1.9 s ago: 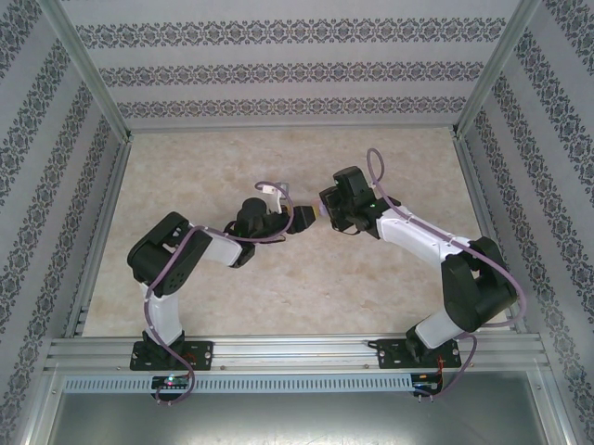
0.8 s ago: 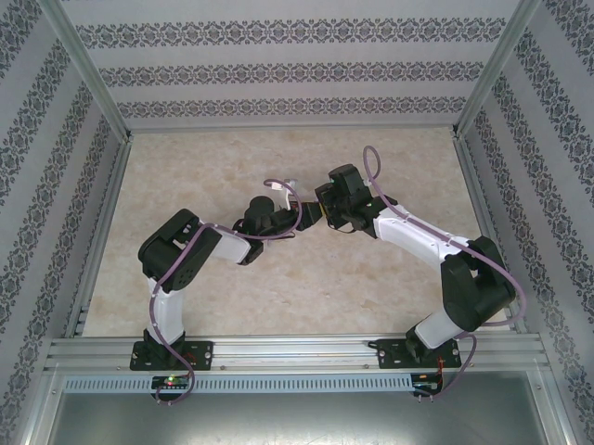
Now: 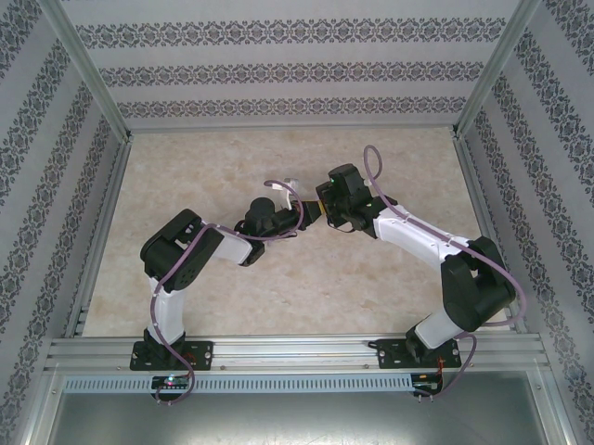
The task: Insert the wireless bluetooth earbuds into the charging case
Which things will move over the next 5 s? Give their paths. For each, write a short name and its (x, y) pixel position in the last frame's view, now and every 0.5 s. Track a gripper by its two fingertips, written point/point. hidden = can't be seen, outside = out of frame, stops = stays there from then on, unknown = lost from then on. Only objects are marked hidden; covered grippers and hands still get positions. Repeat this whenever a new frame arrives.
purple charging case: hidden (323, 201) (311, 196) (310, 197) (309, 199) (310, 198) (311, 196) (311, 196) stops
robot's left gripper: (322, 203)/(323, 203) (321, 204)/(323, 205) (309, 199)/(311, 199) (311, 207)/(312, 208) (308, 205)/(309, 206) (308, 202)/(309, 203) (310, 199)/(311, 200) stops
robot's right gripper: (321, 193)/(326, 207) (341, 167)/(349, 191) (338, 199)/(356, 207) (318, 208)/(335, 208) (320, 203)/(333, 204) (328, 204)/(340, 206) (320, 206)/(329, 207) (317, 199)/(325, 199) (316, 200)/(322, 200) (314, 195)/(316, 196) (315, 195)/(315, 195)

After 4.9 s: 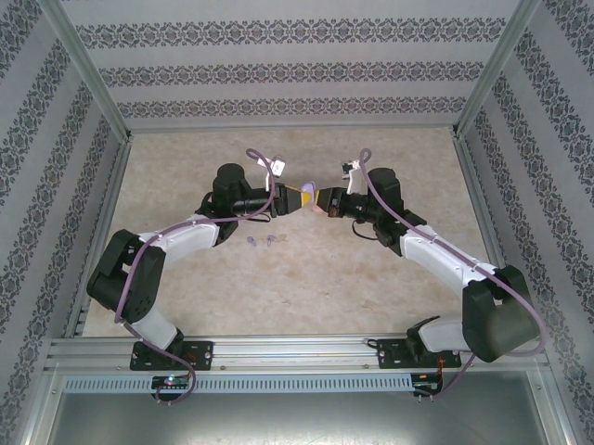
purple charging case: (309, 191) (317, 192) (324, 193) (326, 195) (318, 199) (316, 199) (316, 199) (316, 197) (297, 190) (265, 162) (227, 140)
robot's left gripper: (309, 196)/(311, 197) (305, 195)/(314, 201) (305, 184)/(315, 198) (309, 196)/(316, 207) (311, 202)/(316, 211) (313, 204)/(316, 211) (314, 206)/(315, 210) (315, 206)/(316, 208) (295, 197)/(297, 199) (267, 169)/(271, 171) (232, 146)/(237, 147)
robot's right gripper: (314, 195)/(315, 195) (322, 192)/(323, 192) (336, 188)/(336, 188) (330, 198)/(330, 198) (323, 200)/(324, 200) (322, 200)/(322, 200) (322, 200)/(322, 200) (322, 198)/(331, 193) (330, 195)/(345, 189) (302, 222)/(318, 218) (260, 228)/(274, 224)

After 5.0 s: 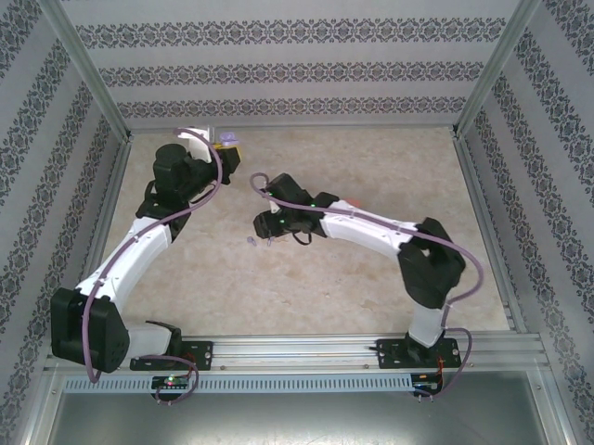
purple charging case: (227, 140) (186, 135) (182, 137) (181, 137) (182, 138) (184, 137) (186, 137) (197, 140) (239, 153) (288, 184) (310, 183)
robot's left gripper: (232, 146)/(238, 147) (193, 141)/(198, 140) (187, 142)/(193, 140) (188, 142)/(193, 141) (188, 142)/(193, 141) (189, 141)/(195, 139) (193, 142)/(197, 141) (197, 144)/(202, 142) (245, 160)/(250, 162) (293, 192)/(297, 196) (315, 184)/(318, 190)
robot's right gripper: (260, 228)/(274, 223) (246, 234)/(258, 229) (247, 241)/(259, 234) (247, 242)/(256, 236) (247, 243)/(255, 237) (248, 242)/(253, 238) (257, 239)/(260, 238) (268, 213)/(270, 212) (308, 190)/(310, 190) (331, 174)/(334, 173) (335, 169)/(338, 168)

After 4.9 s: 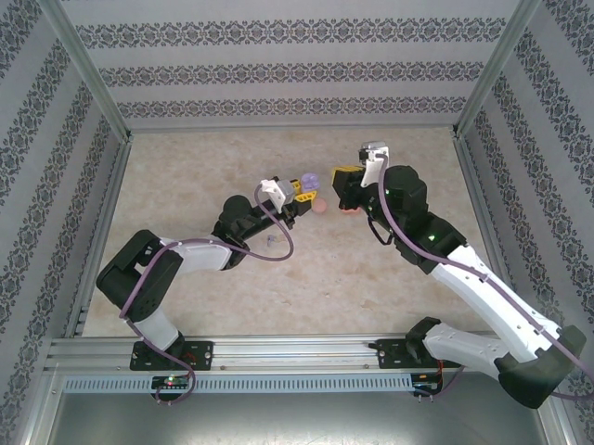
purple charging case: (309, 183) (312, 183) (314, 184) (316, 184) (317, 184) (317, 184) (315, 180) (302, 174) (285, 172) (268, 167) (246, 161)
purple earbud: hidden hidden hidden hidden hidden hidden hidden (304, 177) (289, 173) (272, 169) (250, 163)
robot's left gripper: (312, 186)/(315, 191) (321, 183)/(325, 189) (322, 184)/(325, 190) (322, 185)/(325, 191) (323, 187)/(326, 194) (323, 188)/(326, 195) (320, 182)/(323, 188) (304, 177)/(308, 183) (287, 174)/(291, 179) (271, 169)/(277, 174) (248, 163)/(254, 166)
robot's right gripper: (336, 171)/(339, 170) (323, 169)/(325, 168) (316, 177)/(318, 176) (319, 177)/(321, 176) (318, 181)/(320, 180) (313, 187)/(320, 184) (322, 180)/(341, 172) (341, 173)/(363, 174) (328, 192)/(350, 195) (301, 208)/(324, 208) (278, 223)/(300, 220)

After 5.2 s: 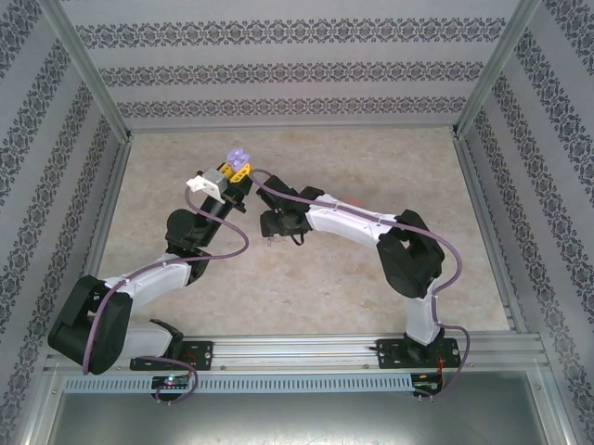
purple charging case: (238, 159) (230, 156) (225, 155) stops
purple earbud: (241, 160) (234, 158) (229, 157) stops
robot's left gripper: (242, 161)/(248, 164) (236, 159)/(242, 161) (229, 158)/(236, 160) stops
robot's right gripper: (270, 228)/(291, 226) (268, 224)/(289, 226) (265, 227)/(285, 228) (268, 233)/(282, 235) (269, 236)/(281, 237) (270, 236)/(281, 237) (269, 238)/(279, 239) stops

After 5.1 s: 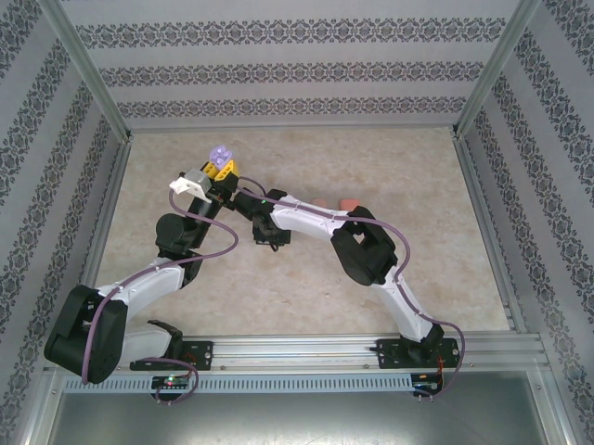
purple charging case: (221, 155) (223, 156) (232, 156) (249, 167) (281, 181) (300, 179) stops
purple earbud: (225, 157) (227, 158) (236, 158) (252, 169) (284, 184) (303, 183) (304, 184) (304, 185) (304, 185) (304, 185) hidden
robot's left gripper: (225, 158)/(231, 161) (226, 159)/(232, 161) (237, 159)/(242, 163) (253, 170)/(258, 174) (286, 185)/(290, 190) (304, 183)/(307, 189) stops
robot's right gripper: (272, 240)/(278, 241) (279, 239)/(284, 239) (305, 202)/(311, 203) (313, 161)/(319, 162) (310, 163)/(316, 163) (318, 166)/(325, 164) (312, 170)/(318, 168) (308, 174)/(314, 172) (307, 174)/(313, 173) (308, 176)/(313, 174) (304, 179)/(310, 178)

